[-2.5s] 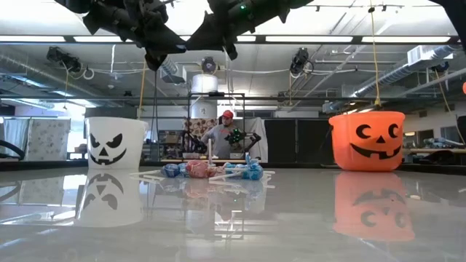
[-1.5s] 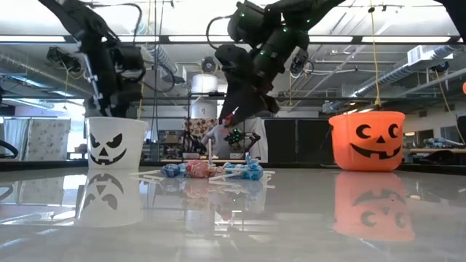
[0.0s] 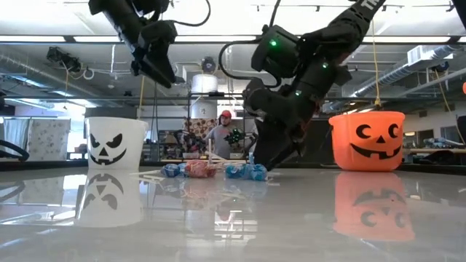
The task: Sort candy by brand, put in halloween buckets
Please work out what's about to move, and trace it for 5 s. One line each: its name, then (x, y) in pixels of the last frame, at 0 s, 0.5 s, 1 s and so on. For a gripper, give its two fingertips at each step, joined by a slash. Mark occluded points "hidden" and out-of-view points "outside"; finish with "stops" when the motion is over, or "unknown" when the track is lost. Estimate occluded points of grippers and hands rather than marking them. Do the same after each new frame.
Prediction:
blue lollipop: (245, 171) (227, 122) (211, 80) (208, 70) (206, 65) (206, 65) hidden hidden hidden hidden hidden
robot's left gripper: (170, 88)/(175, 83) (188, 89)/(190, 82) (206, 78)/(206, 68) (209, 75)/(210, 66) (212, 71)/(212, 62) (210, 73)/(211, 69) (140, 101)/(143, 101) (117, 125)/(121, 126) (112, 122)/(123, 122) (127, 99)/(137, 98) (134, 98)/(141, 95)
robot's right gripper: (254, 176)/(260, 179) (242, 155)/(242, 156) (220, 87)/(221, 87) (215, 75)/(215, 75) (214, 73)/(214, 73) (213, 72)/(214, 74) (227, 107)/(235, 114) (229, 114)/(237, 121) (211, 156)/(218, 161) (208, 161)/(213, 160) (206, 155)/(212, 156)

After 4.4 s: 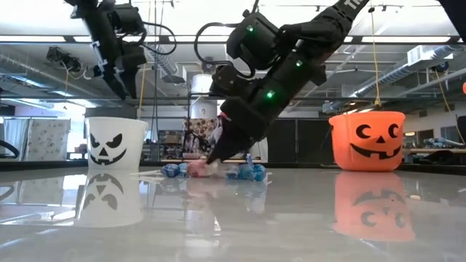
red lollipop: (209, 167) (203, 168) (203, 169) (203, 169) (202, 169) (198, 169) (197, 169) (197, 169) (197, 169) (192, 160) (185, 124)
robot's left gripper: (125, 99)/(135, 98) (131, 98)/(139, 96) (141, 95)/(147, 91) (143, 93)/(148, 88) (148, 91)/(152, 86) (148, 91)/(153, 86) (152, 88)/(154, 80) (154, 87)/(154, 79) (166, 79)/(164, 71) (164, 79)/(163, 71) (166, 75)/(163, 65)
robot's right gripper: (210, 164)/(215, 162) (204, 154)/(210, 154) (213, 173)/(214, 175) (210, 170)/(210, 170) (205, 145)/(208, 147) (200, 167)/(202, 167) (198, 166)/(198, 166) (197, 136)/(197, 136) (201, 148)/(204, 150) (197, 168)/(201, 170) (195, 129)/(195, 129)

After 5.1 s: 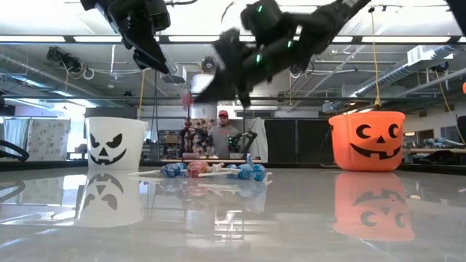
red lollipop: (184, 100) (189, 72) (185, 59) (183, 58) (183, 61) (138, 93) hidden hidden hidden hidden hidden
blue lollipop: hidden hidden hidden hidden hidden hidden hidden hidden (199, 162) (193, 100) (193, 61)
robot's left gripper: (168, 73)/(165, 63) (196, 57)/(190, 41) (196, 63)/(192, 52) (192, 66)/(190, 62) (187, 72)/(187, 70) (131, 102)/(133, 102) (116, 116)/(120, 116) (122, 96)/(130, 94) (133, 86)/(137, 82) (161, 85)/(159, 73) (189, 57)/(183, 43)
robot's right gripper: (195, 106)/(195, 107) (200, 73)/(200, 73) (196, 60)/(196, 60) (195, 57)/(195, 57) (195, 58)/(197, 61) (211, 97)/(219, 105) (204, 123)/(212, 132) (201, 167)/(209, 170) (207, 174)/(208, 174) (200, 124)/(201, 125) (193, 57)/(193, 57)

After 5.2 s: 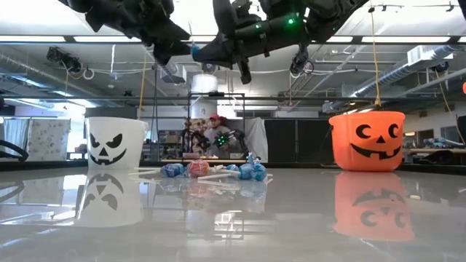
blue lollipop: (194, 48) (194, 47) (194, 48) (164, 76) (127, 110) hidden hidden hidden hidden hidden hidden
blue lollipop: (175, 170) (175, 170) (175, 170) (175, 170) (175, 170) (175, 170) (176, 169) (174, 128) (178, 103) (180, 85) (175, 74)
robot's left gripper: (194, 52)/(189, 39) (202, 62)/(201, 51) (205, 54)/(204, 48) (189, 68)/(190, 65) (133, 112)/(136, 111) (120, 116)/(131, 114) (131, 88)/(142, 84) (149, 84)/(156, 74) (170, 77)/(171, 59) (180, 89)/(181, 70) (189, 89)/(190, 73)
robot's right gripper: (195, 57)/(195, 57) (194, 54)/(194, 55) (194, 55)/(194, 55) (196, 82)/(201, 90) (183, 126)/(191, 137) (189, 166)/(195, 167) (188, 174)/(191, 174) (183, 139)/(183, 139) (194, 95)/(194, 95) (194, 85)/(194, 85) (190, 72)/(190, 72)

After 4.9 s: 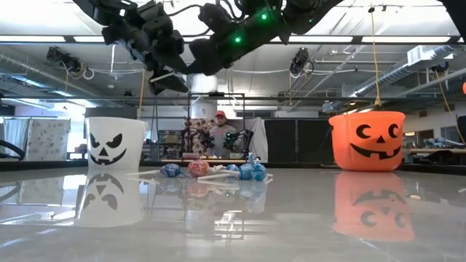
blue lollipop: (175, 73) (176, 79) (140, 106) hidden hidden hidden hidden hidden hidden hidden hidden
pink lollipop: (199, 169) (199, 169) (199, 169) (198, 169) (198, 168) (200, 152) (187, 84) (183, 66) (183, 67) (164, 79) (126, 98)
robot's left gripper: (187, 92)/(188, 74) (189, 84)/(189, 77) (153, 106)/(156, 103) (113, 129)/(119, 130) (128, 98)/(136, 95) (151, 91)/(156, 83) (168, 82)/(165, 66) (187, 75)/(182, 56) (189, 73)/(188, 63) (178, 87)/(179, 82) (126, 91)/(130, 90)
robot's right gripper: (189, 71)/(189, 71) (189, 74)/(189, 74) (194, 101)/(202, 109) (192, 118)/(203, 131) (194, 163)/(207, 172) (205, 170)/(207, 170) (188, 82)/(189, 83) (185, 69)/(186, 70) (185, 69)/(187, 70) (189, 86)/(198, 95) (193, 104)/(207, 122)

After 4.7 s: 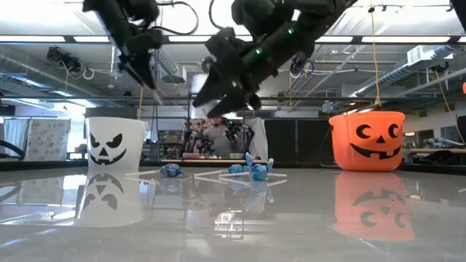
pink lollipop: (151, 87) (110, 106) hidden hidden hidden hidden hidden hidden hidden hidden hidden
dark blue lollipop: (168, 171) (168, 171) (167, 171) (167, 171) (164, 152) (160, 105) (156, 68) (156, 67) (153, 97) (149, 147) (148, 167)
robot's left gripper: (154, 91)/(157, 90) (111, 106)/(116, 106) (108, 109)/(120, 107) (128, 79)/(136, 69) (135, 74)/(140, 62) (156, 67)/(154, 52) (163, 68)/(151, 52) (159, 65)/(156, 60) (157, 62)/(157, 62) (160, 56)/(160, 56) (154, 64)/(154, 63)
robot's right gripper: (194, 101)/(206, 113) (193, 103)/(206, 120) (197, 146)/(206, 156) (177, 163)/(183, 169) (171, 174)/(175, 175) (161, 115)/(164, 117) (162, 72)/(162, 72) (162, 70)/(162, 70) (162, 70)/(162, 71) (159, 67)/(165, 73) (167, 101)/(174, 105)

